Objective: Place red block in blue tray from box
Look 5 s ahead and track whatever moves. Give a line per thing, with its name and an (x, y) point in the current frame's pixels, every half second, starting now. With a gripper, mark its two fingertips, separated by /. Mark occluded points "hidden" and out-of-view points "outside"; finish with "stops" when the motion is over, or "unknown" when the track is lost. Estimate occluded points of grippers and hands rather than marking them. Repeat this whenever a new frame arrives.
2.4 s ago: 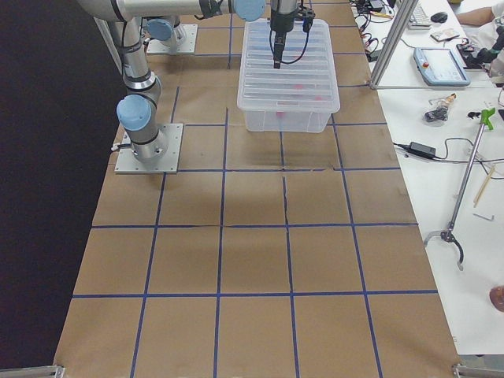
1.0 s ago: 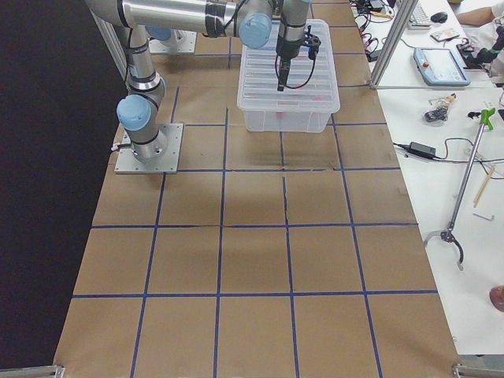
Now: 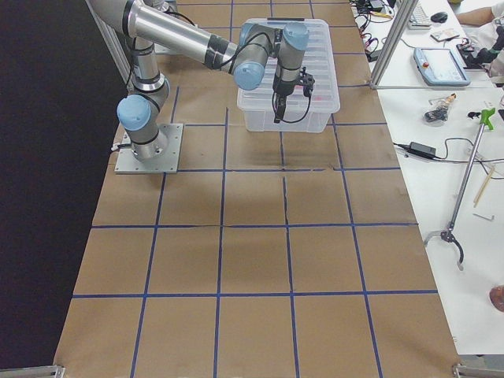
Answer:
clear ribbed plastic box lid: (288, 64) (289, 74) (289, 84) (289, 96) (289, 101) stops
robot's left gripper: outside outside outside outside outside outside/(262, 3) (288, 21)/(271, 24) (288, 43)/(271, 48) (285, 57)/(269, 61) (282, 61)/(272, 63) (282, 53)/(276, 54)
robot's right gripper: (277, 105)/(276, 122) (275, 115)/(276, 132) (273, 131)/(275, 150) (267, 148)/(269, 168) (267, 149)/(269, 169) (280, 119)/(278, 138) (281, 68)/(275, 85) (275, 50)/(272, 66) stops

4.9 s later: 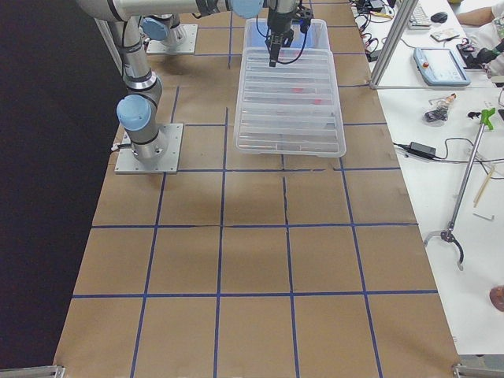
clear ribbed plastic box lid: (289, 101) (289, 101) (289, 101) (289, 100) (289, 98) (289, 96) (289, 92) (289, 81) (289, 73) (289, 67) (289, 64)
robot's left gripper: (282, 57)/(276, 58) (287, 28)/(281, 30) outside outside (282, 22)/(276, 22) (283, 30)/(274, 29) (289, 22)/(273, 22) outside/(271, 0) outside outside outside
robot's right gripper: (275, 50)/(272, 67) (275, 51)/(272, 68) (280, 78)/(279, 97) (280, 138)/(279, 160) (273, 167)/(272, 189) (278, 157)/(275, 179) (273, 147)/(270, 168) (273, 134)/(270, 154) (274, 120)/(272, 139) (278, 109)/(276, 128) (287, 85)/(284, 104)

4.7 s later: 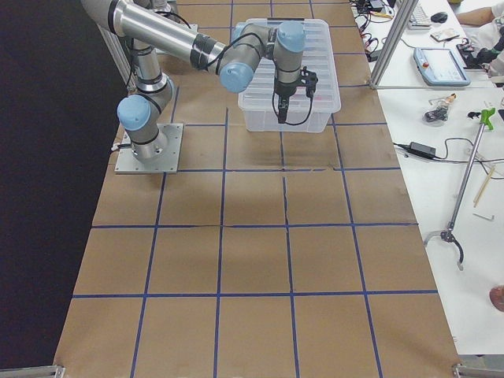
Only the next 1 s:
robot's right gripper: (283, 102)/(282, 121) (286, 69)/(281, 86) (282, 54)/(278, 70)

